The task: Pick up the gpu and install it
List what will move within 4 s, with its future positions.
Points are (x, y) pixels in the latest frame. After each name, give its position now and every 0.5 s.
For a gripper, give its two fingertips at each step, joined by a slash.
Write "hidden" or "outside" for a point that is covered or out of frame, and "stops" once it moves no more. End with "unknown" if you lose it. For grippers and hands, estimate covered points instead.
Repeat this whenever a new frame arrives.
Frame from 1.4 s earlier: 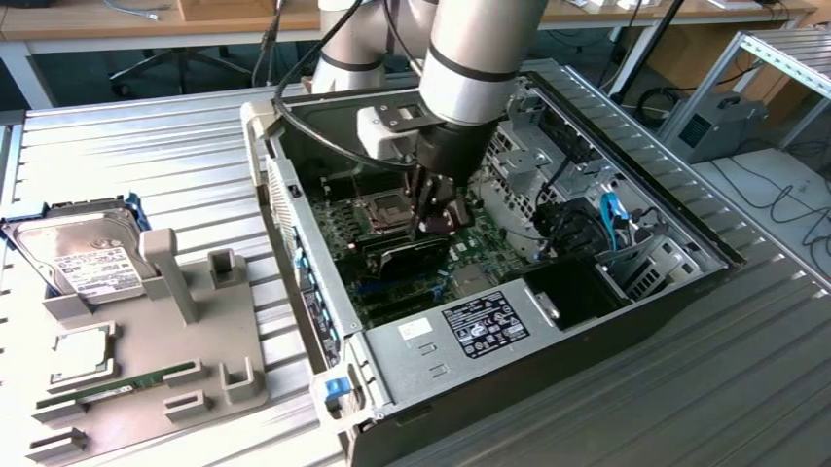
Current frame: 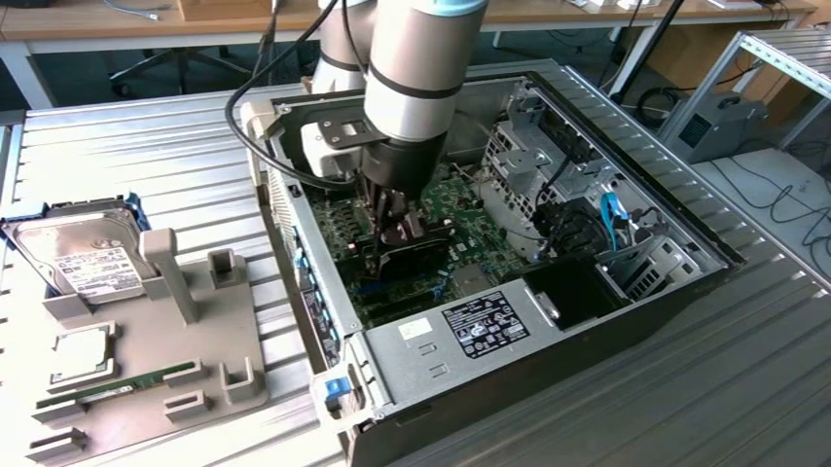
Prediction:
gripper: (380, 247)/(380, 247) (378, 250)/(378, 250) (379, 252)/(379, 253) (379, 253)/(380, 253) (384, 247)/(384, 247) (390, 241)/(390, 241) (404, 236)/(404, 237) (411, 232)/(411, 233) (412, 232)/(412, 232)

